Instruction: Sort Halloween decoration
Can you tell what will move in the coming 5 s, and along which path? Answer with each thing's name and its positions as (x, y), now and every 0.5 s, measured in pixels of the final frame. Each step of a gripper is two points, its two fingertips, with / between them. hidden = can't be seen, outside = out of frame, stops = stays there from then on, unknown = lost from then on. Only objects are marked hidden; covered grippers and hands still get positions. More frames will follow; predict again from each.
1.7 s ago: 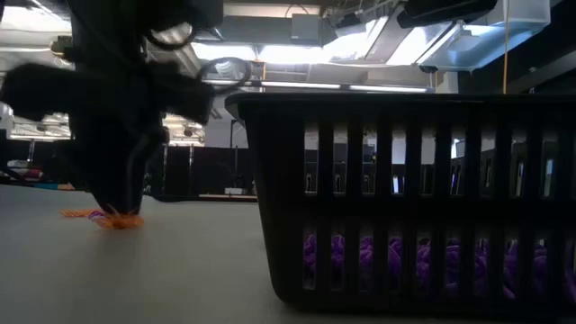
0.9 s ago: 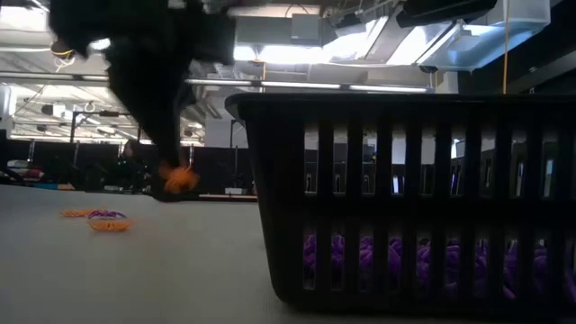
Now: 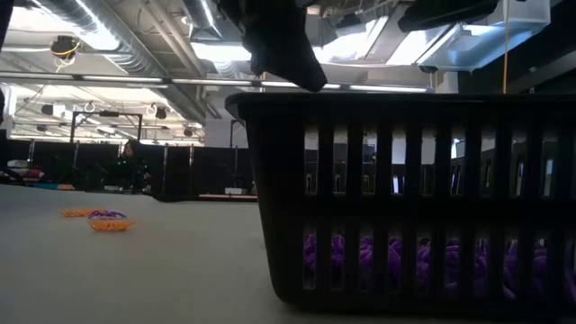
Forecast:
black slotted basket with purple spiders: (441, 203) (441, 203) (441, 203) (427, 203) (422, 203) (397, 203) (386, 202) stops
black slotted basket: (389, 193) (389, 193) (389, 193) (383, 193) (382, 193) (370, 193) (364, 193) stops
orange toy spider: (111, 225) (111, 225) (111, 225) (106, 225) (104, 225) (96, 225) stops
purple toy spider: (106, 215) (106, 215) (106, 215) (103, 215) (102, 215) (96, 215) stops
orange toy spider: (75, 213) (75, 213) (75, 213) (72, 213) (71, 213) (67, 213) stops
robot's left gripper: (319, 90)/(322, 85) (286, 65)/(284, 56) (231, 20)/(226, 4) (230, 4)/outside (229, 6)/outside (229, 6)/outside (229, 8)/outside (229, 8)/outside (229, 8)/outside (229, 8)/outside (216, 68)/(215, 51)
robot's right gripper: (402, 15)/(397, 23) (453, 66)/(442, 76) (463, 178)/(455, 178) (444, 244)/(440, 240) (439, 213)/(438, 213) (452, 236)/(445, 235) (441, 232)/(440, 231) (386, 128)/(386, 129) (323, 91)/(326, 101) (347, 51)/(347, 69) (378, 50)/(373, 68)

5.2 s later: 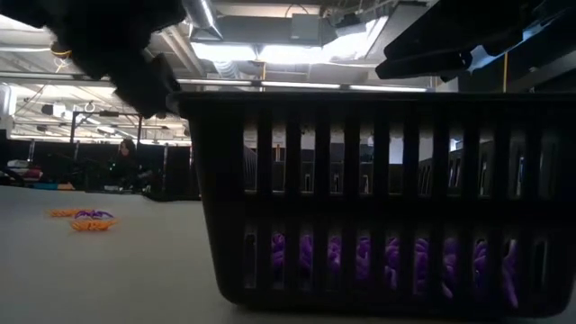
black slotted basket with purple spiders: (386, 202) (386, 202) (386, 202) (386, 202) (386, 202) (392, 202) (401, 202) stops
orange toy spider: (92, 225) (94, 225) (92, 226) (146, 224) (157, 224) (163, 224) (177, 224) (195, 190) (207, 141) hidden hidden
robot's left gripper: (186, 110)/(175, 96) (99, 222)/(81, 223) (95, 241)/(88, 243) (178, 142)/(178, 142) (216, 123)/(216, 123) (158, 218)/(139, 223) (171, 235)/(153, 246) (178, 219)/(178, 219) (263, 91)/(263, 91) (307, 113)/(308, 112) (166, 117)/(160, 116)
robot's right gripper: (381, 52)/(375, 69) (383, 51)/(377, 71) (385, 53)/(378, 73) (386, 57)/(379, 76) (391, 68)/(384, 85) (390, 74)/(385, 90) (392, 75)/(386, 91) stops

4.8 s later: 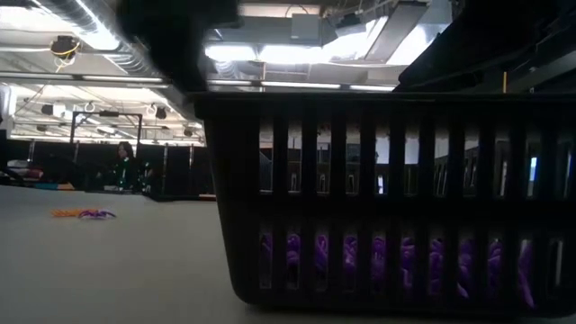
purple toy spider: (96, 215) (96, 215) (98, 215) (104, 215) hidden (387, 7) hidden hidden hidden hidden hidden
robot's left gripper: (222, 117)/(219, 115) (116, 168)/(107, 170) (95, 207)/(86, 212) (95, 219)/(94, 219) (184, 100)/(184, 100) outside (304, 55)/(292, 39) (165, 88)/(153, 88) (85, 182)/(84, 182) (81, 211)/(83, 214) (89, 212)/(89, 212)

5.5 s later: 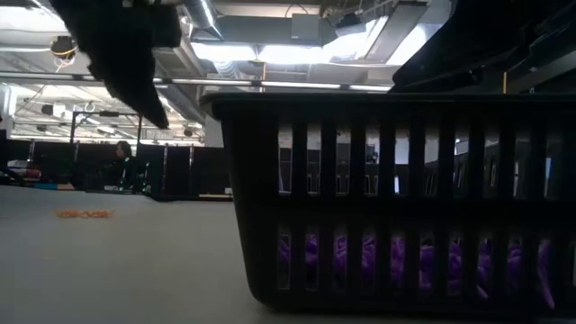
black slotted basket with purple spiders: (419, 203) (419, 203) (440, 204) (440, 204) (440, 204) (440, 204) (440, 204) (440, 204) (444, 204) (453, 204) (457, 204)
black slotted basket: (379, 193) (379, 193) (389, 193) (389, 193) (389, 193) (389, 193) (389, 193) (389, 193) (391, 193) (396, 193) (398, 193)
orange toy spider: (97, 213) (97, 213) (113, 212) (163, 173) hidden hidden hidden hidden hidden hidden hidden
orange toy spider: (69, 214) (69, 214) (49, 214) (49, 214) (49, 214) (49, 214) (49, 214) (49, 214) (57, 214) (79, 213) (91, 212)
robot's left gripper: (165, 128)/(165, 128) (101, 205)/(97, 207) (105, 223)/(101, 228) (154, 181)/(154, 181) (286, 53)/(286, 53) (312, 100)/(316, 91) (211, 46)/(208, 34) (100, 87)/(89, 77) (48, 197)/(41, 199) (48, 222)/(44, 226) (96, 187)/(96, 187)
robot's right gripper: (389, 78)/(386, 93) (391, 78)/(387, 94) (390, 78)/(386, 93) (390, 78)/(386, 93) (389, 77)/(386, 92) (387, 77)/(384, 91) (414, 18)/(405, 40) outside/(443, 23) (437, 19)/(424, 48) stops

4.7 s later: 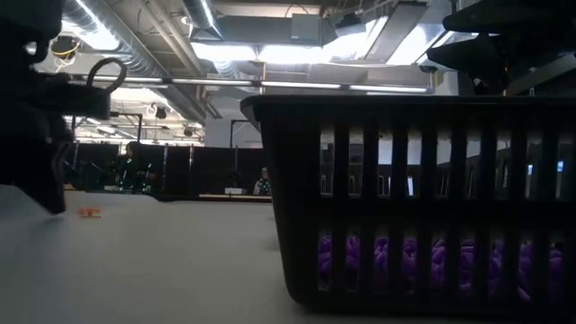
black slotted basket with purple spiders: (457, 204) (457, 204) (457, 204) (457, 204) (457, 204) (457, 204) (457, 204) (457, 204) (378, 202) (114, 190) (83, 178)
black slotted basket: (398, 193) (398, 193) (398, 193) (398, 193) (398, 193) (398, 193) (398, 193) (398, 193) (364, 193) (240, 192) (218, 192)
orange toy spider: (88, 212) (94, 212) (92, 212) (94, 212) (177, 152) (325, 82) hidden hidden hidden hidden hidden
robot's left gripper: (59, 212)/(58, 213) (101, 189)/(101, 189) (97, 210)/(96, 214) (89, 221)/(89, 224) (180, 147)/(180, 147) (324, 72)/(324, 72) (311, 129)/(315, 119) (165, 176)/(165, 175) (70, 226)/(70, 228) (40, 199)/(42, 202) (170, 125)/(170, 124)
robot's right gripper: (439, 22)/(425, 51) (439, 22)/(425, 51) (439, 28)/(426, 56) (440, 36)/(427, 64) (440, 36)/(427, 64) (435, 39)/(425, 66) (435, 40)/(425, 66) (438, 39)/(427, 66) (436, 39)/(425, 66) (434, 40)/(424, 66) (431, 17)/(421, 46)

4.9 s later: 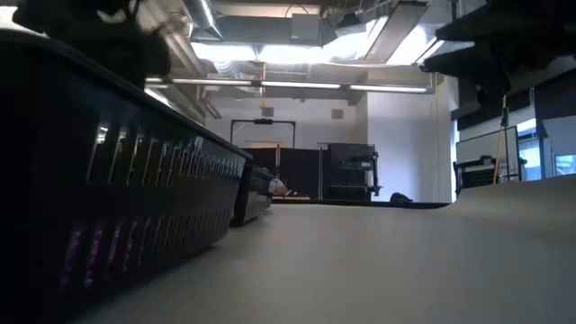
black slotted basket with purple spiders: (83, 178) (83, 178) (83, 178) (83, 178) (83, 178) (85, 179) (90, 184) (95, 189) stops
robot's left gripper: (153, 148)/(154, 145) (185, 29)/(185, 29) outside outside stops
robot's right gripper: (432, 33)/(422, 60) outside/(425, 26) (548, 15)/(512, 54) outside/(572, 18) outside outside outside (381, 117)/(380, 117) (266, 89)/(267, 90) (258, 100)/(265, 113) (376, 74)/(365, 98)

